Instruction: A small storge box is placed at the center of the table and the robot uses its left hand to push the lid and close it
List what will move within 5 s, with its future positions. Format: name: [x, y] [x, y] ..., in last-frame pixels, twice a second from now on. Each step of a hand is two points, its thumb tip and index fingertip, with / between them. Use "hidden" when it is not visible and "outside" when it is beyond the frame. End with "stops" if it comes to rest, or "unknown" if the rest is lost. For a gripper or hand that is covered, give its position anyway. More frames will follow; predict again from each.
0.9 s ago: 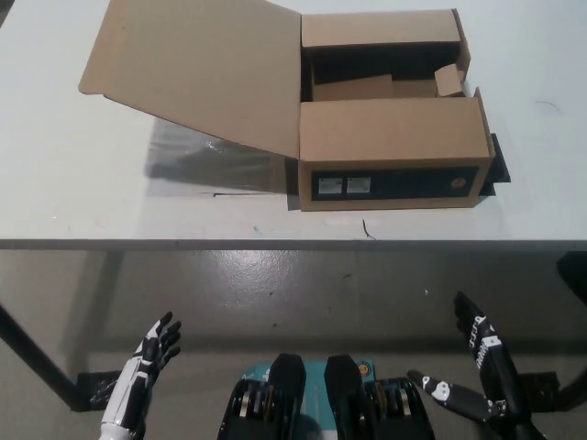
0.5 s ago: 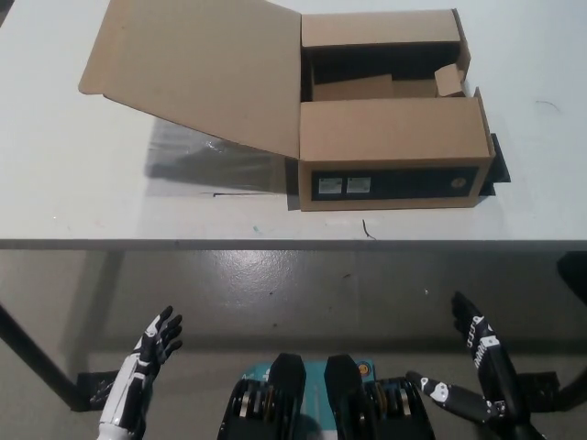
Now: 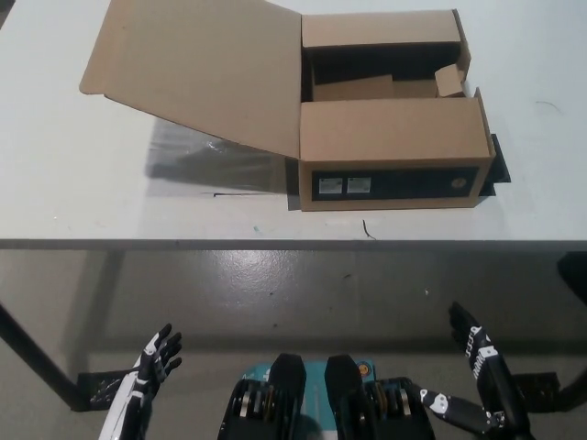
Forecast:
left robot hand: [146, 356]/[169, 324] [145, 364]/[168, 333] [142, 357]/[169, 321] [142, 353]/[172, 315] [111, 348]/[162, 277] [50, 298]/[128, 232] [0, 199]/[104, 142] [28, 133]/[129, 101] [60, 142]/[156, 119] [84, 139]/[172, 126] [95, 94]/[177, 86]

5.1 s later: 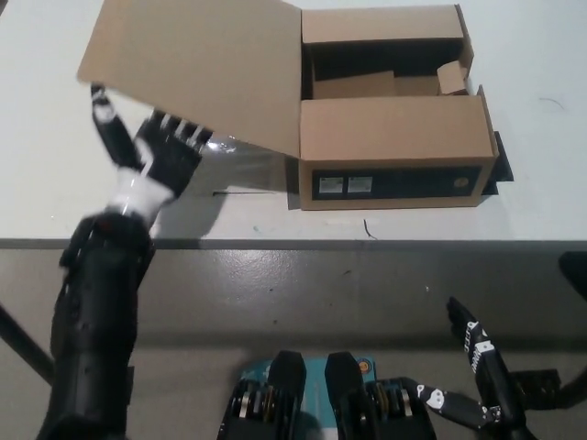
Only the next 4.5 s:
brown cardboard box lid: [202, 54] [350, 44] [404, 70] [404, 80] [403, 69] [402, 73] stops
left robot hand: [96, 82]/[177, 76] [233, 0]/[317, 0] [354, 8]/[414, 28] [349, 35]/[405, 63] [297, 30]/[366, 41] [162, 73]/[249, 50] [120, 258]/[192, 199] [139, 302]/[182, 267] [144, 322]/[179, 292] [138, 338]/[167, 312]
right robot hand: [403, 380]/[451, 298] [399, 380]/[446, 297] [399, 380]/[445, 294] [401, 385]/[447, 298] [401, 392]/[447, 306] [400, 394]/[447, 308] [405, 390]/[452, 304] [421, 377]/[475, 294] [420, 377]/[476, 295] [420, 391]/[475, 310]

